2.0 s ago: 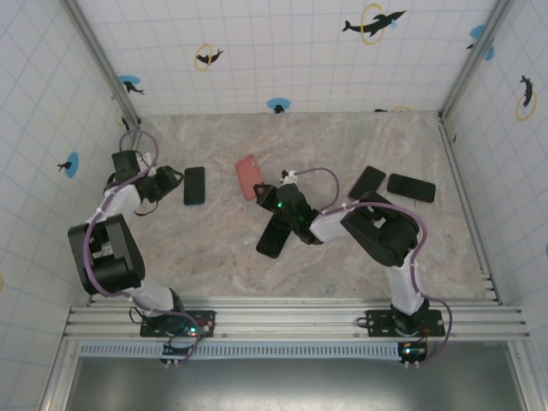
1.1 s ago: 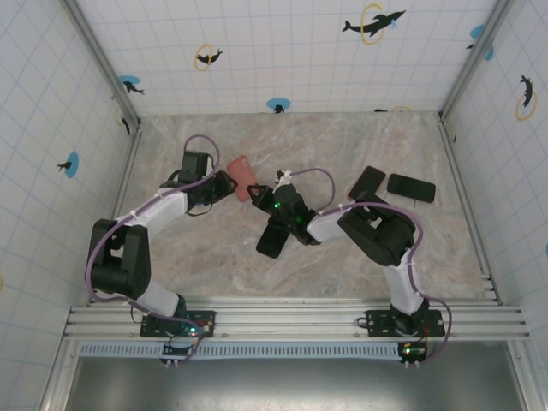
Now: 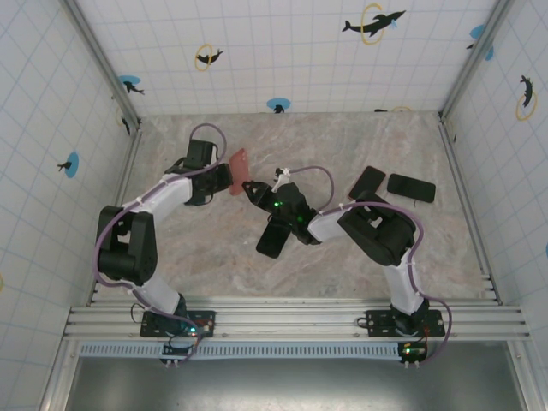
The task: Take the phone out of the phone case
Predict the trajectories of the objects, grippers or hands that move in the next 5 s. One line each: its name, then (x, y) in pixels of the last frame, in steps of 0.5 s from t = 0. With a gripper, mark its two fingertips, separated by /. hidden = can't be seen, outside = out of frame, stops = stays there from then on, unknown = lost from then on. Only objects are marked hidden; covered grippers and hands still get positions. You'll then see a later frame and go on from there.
pink phone case: (238, 172) (226, 181) (220, 182) stops
robot's left gripper: (229, 180)/(229, 180) (216, 187)/(216, 187) (207, 186)/(207, 186) (206, 186)/(207, 186) (202, 177)/(216, 176) (225, 189)/(248, 186) (256, 216)/(283, 218) (259, 229)/(285, 233) (263, 231)/(289, 237) stops
robot's right gripper: (245, 183)/(250, 186) (257, 184)/(266, 188) (261, 183)/(270, 188) (265, 182)/(275, 187) (273, 177)/(285, 183) (294, 178)/(315, 183) (317, 192)/(339, 193) (324, 202)/(346, 203) (326, 204)/(348, 205) (327, 204)/(349, 205) (326, 211)/(346, 215)

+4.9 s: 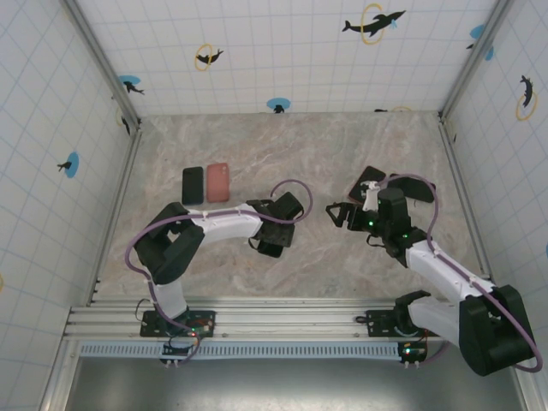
black smartphone: (277, 234) (283, 202) (295, 198) (301, 191) (308, 185) (315, 178) (318, 171) (316, 170) (316, 168) (319, 165) (322, 162)
black phone case: (277, 234) (283, 202) (295, 198) (301, 191) (308, 185) (315, 178) (318, 171) (316, 170) (316, 168) (319, 165) (322, 162)
robot's left gripper: (264, 232)/(286, 237) (272, 203)/(295, 203) (283, 200)/(306, 197) (286, 199)/(309, 195) (283, 187)/(308, 181) (291, 171)/(305, 162) (305, 158)/(313, 150) (312, 153)/(315, 148) (316, 152)/(317, 149) (314, 149)/(315, 147) (311, 145)/(312, 144)
robot's right gripper: (327, 208)/(348, 211) (314, 218)/(327, 221) (302, 216)/(309, 217) (295, 210)/(297, 211) (301, 205)/(302, 206) (313, 192)/(314, 193) (316, 185)/(316, 186) (315, 183)/(315, 184) (315, 182)/(314, 183) (316, 178)/(315, 183) (319, 190)/(319, 195)

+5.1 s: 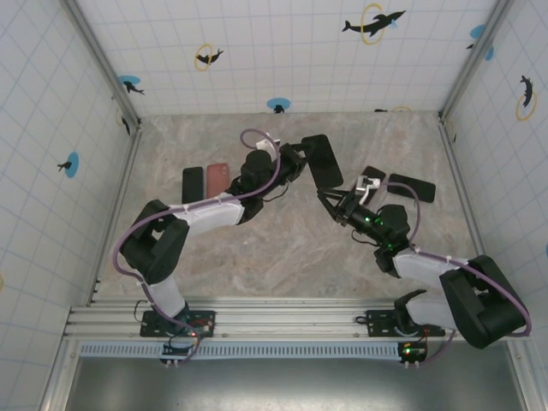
black smartphone: (323, 162) (328, 156) (329, 156) (329, 156) (327, 158) (325, 159) (318, 154) (313, 158) stops
black phone case: (323, 162) (328, 156) (329, 156) (329, 156) (327, 158) (325, 159) (318, 155) (313, 158) stops
robot's left gripper: (313, 145)/(314, 144) (317, 141)/(318, 140) (318, 141)/(318, 139) (318, 141)/(318, 139) (318, 141)/(318, 140) (319, 146)/(319, 144) (313, 134)/(314, 134) (316, 140)/(316, 142) stops
robot's right gripper: (319, 189)/(319, 193) (328, 180)/(328, 181) (326, 181)/(326, 182) (324, 183)/(324, 184) (323, 184)/(324, 183) (322, 190)/(323, 189) (321, 191)/(329, 183) (315, 199)/(319, 186) (311, 197)/(312, 188) (309, 192)/(309, 187) (308, 193)/(308, 189)

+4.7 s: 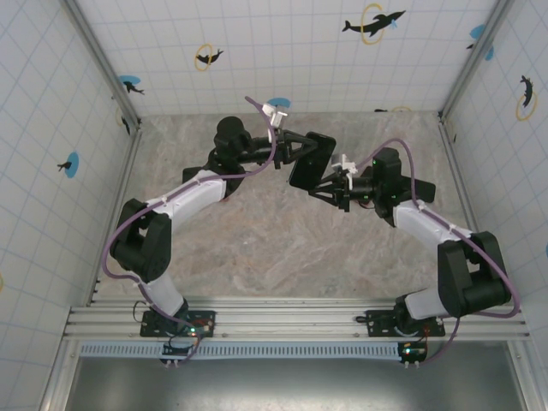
black smartphone: (312, 161) (311, 161) (309, 156) (313, 160) (313, 152) (307, 148) (308, 150) (310, 151) (309, 151) (307, 152) (308, 157)
black phone case: (312, 161) (311, 161) (309, 156) (313, 160) (313, 152) (307, 149) (308, 150) (310, 151) (309, 151) (307, 153) (308, 158)
robot's left gripper: (316, 144)/(317, 145) (316, 144)/(317, 145) (315, 139)/(315, 141) (319, 144)/(319, 144) (315, 130)/(316, 130) (303, 129)/(304, 128) (304, 129)/(305, 128) (303, 131)/(304, 129) (303, 132)/(303, 130) (299, 134)/(299, 133) (295, 145)/(297, 137)
robot's right gripper: (308, 192)/(309, 188) (308, 193)/(308, 190) (308, 184)/(309, 181) (315, 161)/(316, 159) (321, 185)/(328, 174) (330, 173)/(335, 171) (331, 168)/(334, 168) (326, 171)/(329, 170) (318, 167)/(320, 168) (315, 162)/(315, 165) (318, 163)/(317, 164)

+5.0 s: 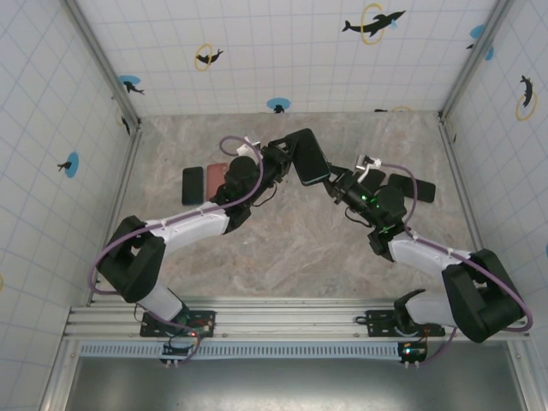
black smartphone: (308, 157) (314, 156) (317, 155) (315, 154) (313, 153) (312, 154) (313, 153) (315, 152) (325, 147) (308, 151) (271, 163)
black phone case: (308, 158) (314, 157) (317, 156) (316, 155) (314, 155) (313, 156) (313, 157) (315, 158) (316, 159) (318, 164) (320, 173)
robot's left gripper: (295, 145)/(297, 137) (292, 160)/(296, 146) (310, 181)/(313, 170) (316, 178)/(318, 167) (318, 174)/(318, 163) (316, 167)/(316, 163) (318, 165)/(318, 164) (321, 165)/(321, 163) (329, 161)/(329, 159) (324, 160)/(325, 158) (272, 177)/(273, 176)
robot's right gripper: (318, 163)/(317, 164) (326, 160)/(325, 161) (325, 159)/(325, 159) (324, 159)/(324, 159) (321, 159)/(321, 159) (321, 161)/(321, 161) (322, 163)/(322, 163) (324, 166)/(325, 166) (324, 162)/(325, 162) (336, 174)/(336, 174) (328, 180)/(328, 180)

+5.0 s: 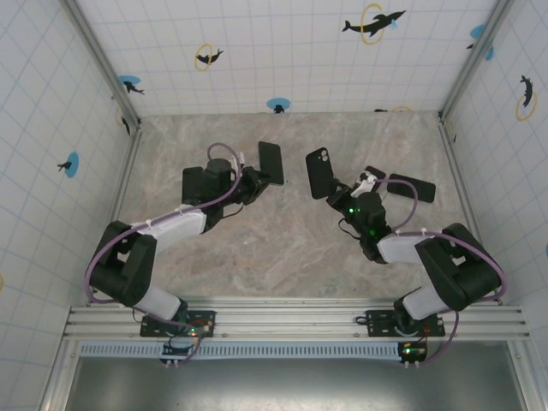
black smartphone: (271, 163) (252, 178) stops
black phone case: (320, 173) (308, 174) (303, 178) (301, 179) (300, 179) (299, 180) (299, 181) (297, 182) (286, 180) (277, 180) (273, 178)
robot's left gripper: (273, 177)/(274, 176) (254, 192)/(255, 191) (251, 196)/(252, 195) (251, 192)/(252, 191) (247, 194)/(250, 190) (243, 195)/(247, 191) (238, 193)/(244, 189) (232, 196)/(240, 190) (223, 181)/(236, 172) (219, 188)/(234, 178) (219, 191)/(234, 182)
robot's right gripper: (328, 180)/(328, 180) (315, 180)/(315, 180) (311, 184)/(311, 184) (310, 185)/(310, 185) (309, 185)/(309, 185) (309, 184)/(309, 184) (308, 185)/(309, 185) (306, 188)/(306, 188) (293, 184)/(294, 185) (283, 187)/(284, 187) (278, 183)/(278, 183)

